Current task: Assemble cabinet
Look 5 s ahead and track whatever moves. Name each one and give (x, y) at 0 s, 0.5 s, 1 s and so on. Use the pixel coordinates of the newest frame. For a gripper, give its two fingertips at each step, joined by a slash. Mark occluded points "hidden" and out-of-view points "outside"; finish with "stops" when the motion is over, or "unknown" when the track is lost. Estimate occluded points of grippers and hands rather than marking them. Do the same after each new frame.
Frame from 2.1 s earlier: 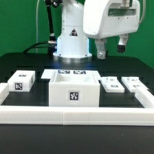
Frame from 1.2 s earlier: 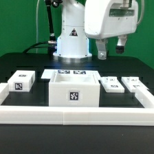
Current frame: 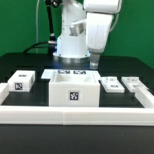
white cabinet body: (75, 89) (75, 89) (75, 89) (75, 89) (75, 89) (75, 89) (69, 86) (69, 86) (73, 90) (87, 94) (93, 95)
gripper: (93, 68)/(94, 61) (90, 68)/(91, 61) (84, 69)/(85, 61) (83, 76)/(84, 66) (83, 83)/(84, 73) (82, 83)/(83, 76) (82, 80)/(83, 79) (83, 79)/(83, 79) (83, 82)/(83, 82) (93, 87)/(93, 87) (95, 88)/(95, 88)

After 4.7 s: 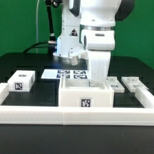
white cabinet body: (86, 94) (98, 96) (112, 97) (122, 97) stops
gripper: (92, 87)/(92, 87) (103, 89)/(102, 88) (121, 91)/(121, 91) (126, 92)/(126, 91) (128, 96)/(123, 87) (129, 98)/(122, 86) (128, 86)/(122, 76) (134, 70)/(129, 64) (134, 72)/(129, 65) (140, 81)/(135, 74) (139, 85)/(134, 77)

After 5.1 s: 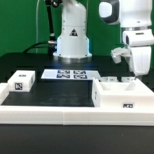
white cabinet door: (135, 85) (135, 85) (134, 80) (133, 76) (123, 74) (122, 74) (123, 73) (124, 75) (124, 76) (124, 77) (127, 80)
gripper: (139, 85)/(133, 78) (135, 83)/(134, 81) (134, 83)/(134, 82) (134, 74)/(133, 73) (122, 71)/(121, 71) (121, 72)/(121, 71) (123, 71)/(122, 70) (123, 72)/(123, 71) (124, 74)/(124, 74) (123, 75)/(123, 74) (125, 77)/(125, 77)

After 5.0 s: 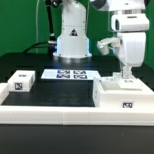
white cabinet door: (127, 80) (127, 81) (128, 83) (131, 85) (133, 87) (133, 88) (131, 86) stops
gripper: (125, 77)/(125, 77) (126, 78)/(125, 77) (126, 80)/(125, 80) (130, 85)/(129, 84) (131, 85)/(130, 84) (132, 87)/(128, 83) (136, 88)/(126, 81) (134, 74)/(124, 69) (130, 67)/(122, 63) (130, 67)/(122, 63) (122, 65)/(116, 60)

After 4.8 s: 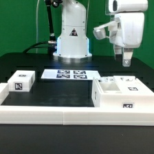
white cabinet door: (112, 85) (112, 85) (112, 85) (112, 85) (112, 85) (112, 85) (112, 84) (112, 83) (108, 75) (104, 71) (102, 72)
gripper: (125, 65)/(118, 61) (121, 66)/(115, 61) (119, 68)/(114, 63) (117, 75)/(112, 68) (116, 81)/(111, 74) (114, 84)/(111, 77) (113, 82)/(112, 80) (113, 81)/(113, 80) (110, 71)/(110, 71) (104, 67)/(104, 66) (103, 69)/(103, 68)

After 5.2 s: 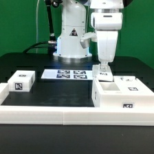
white cabinet door: (103, 73) (103, 74) (104, 74) (105, 76) (107, 79) (108, 81) (110, 84) (112, 86) (113, 87) stops
gripper: (104, 70)/(104, 69) (105, 71)/(105, 70) (105, 71)/(105, 70) (105, 72)/(105, 72) (104, 72)/(104, 72) (108, 77)/(107, 76) (112, 82)/(111, 81) (114, 84)/(113, 83) (114, 84)/(113, 84) (116, 88)/(111, 81) (115, 86)/(110, 78)

